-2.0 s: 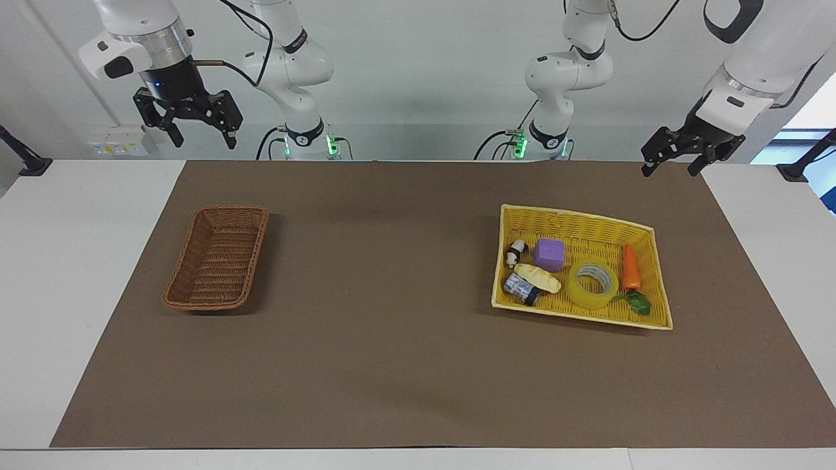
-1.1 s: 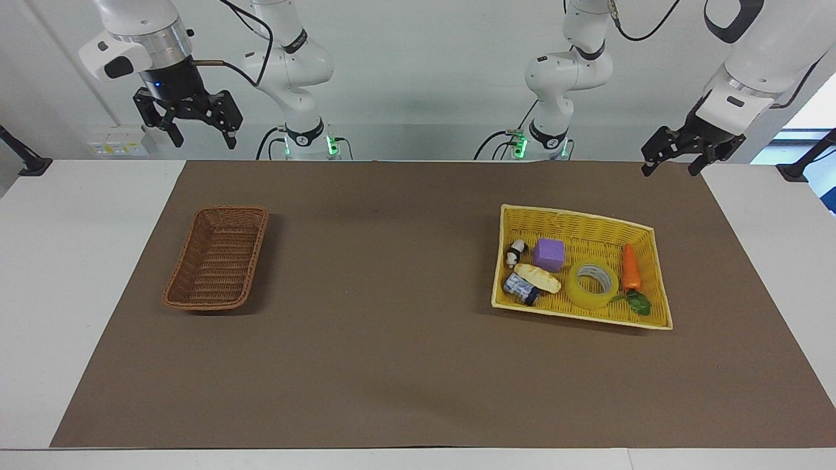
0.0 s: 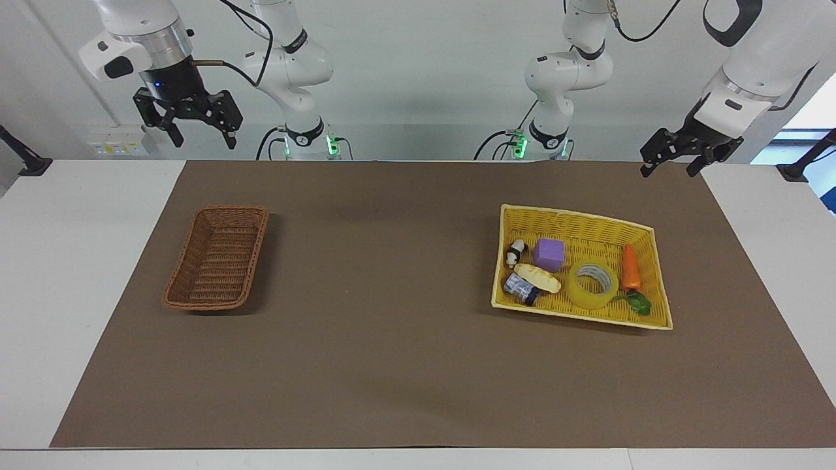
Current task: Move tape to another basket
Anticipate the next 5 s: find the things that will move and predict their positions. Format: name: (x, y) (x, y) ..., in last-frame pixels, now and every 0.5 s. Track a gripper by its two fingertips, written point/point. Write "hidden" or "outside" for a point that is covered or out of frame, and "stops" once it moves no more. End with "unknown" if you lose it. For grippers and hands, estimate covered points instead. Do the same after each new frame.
yellow tape roll: (592, 285) (592, 285) (592, 285) (592, 285) (592, 285) (592, 285) (592, 285) (592, 284) (592, 281) (602, 274) (588, 262)
robot's left gripper: (648, 173)/(690, 172) (645, 177)/(687, 176) (641, 194)/(683, 193) (634, 215)/(673, 213) (630, 245)/(664, 237) (617, 271)/(643, 255) (600, 281)/(618, 262) (596, 279)/(603, 271) (600, 275)/(604, 271) (612, 269)/(617, 264) (597, 258)/(603, 255)

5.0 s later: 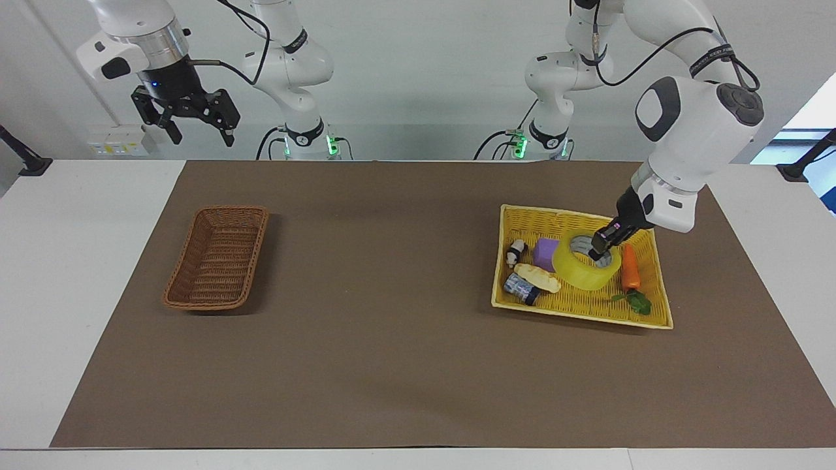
yellow tape roll: (587, 261) (539, 246) (469, 221) (421, 212) (385, 207) (371, 204) (354, 195) (350, 198) (351, 198) (310, 214) (241, 234)
robot's left gripper: (594, 257)/(600, 254) (549, 245)/(556, 243) (481, 225)/(489, 224) (434, 218)/(442, 219) (397, 214)/(405, 215) (383, 210)/(391, 212) (365, 201)/(373, 202) (359, 206)/(377, 210) (365, 205)/(389, 212) (433, 232)/(460, 232) (538, 256)/(567, 253)
robot's right gripper: (180, 140)/(228, 142) (178, 139)/(227, 141) (227, 167)/(272, 161) (295, 194)/(334, 183) (331, 202)/(363, 185) (332, 208)/(362, 189) (335, 208)/(362, 191) (348, 203)/(350, 202) (351, 203)/(351, 203) (310, 218)/(310, 218) (240, 238)/(240, 238)

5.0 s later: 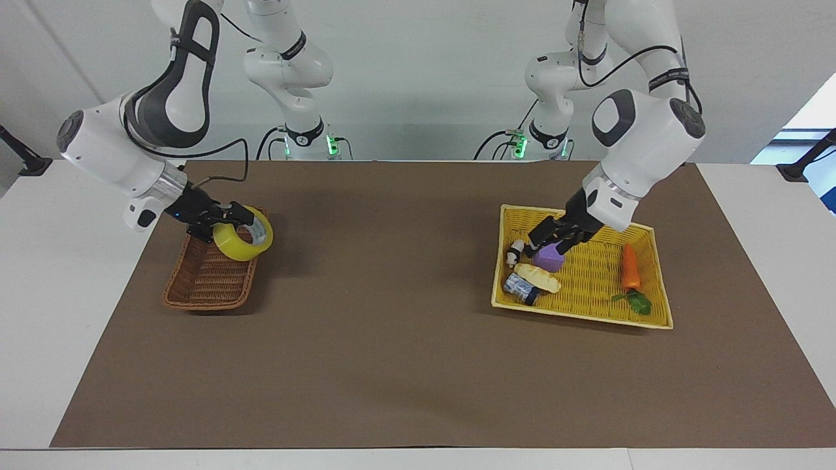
yellow tape roll: (242, 234) (231, 241) (226, 244) (222, 248) (218, 252) stops
robot's left gripper: (531, 255)/(560, 253) (592, 235)/(632, 232) (624, 193)/(669, 191) (624, 193)/(669, 192) (614, 194)/(660, 193) (648, 196)/(692, 190) (660, 194)/(704, 189) (654, 173)/(699, 173) stops
robot's right gripper: (242, 237)/(242, 237) (230, 245)/(230, 245) (226, 249)/(226, 249) (211, 254)/(232, 244) (178, 254)/(210, 240) (172, 244)/(213, 239) (207, 212)/(249, 213) (184, 155)/(228, 156) (165, 146)/(213, 150) (164, 127)/(214, 129) (172, 128)/(221, 130)

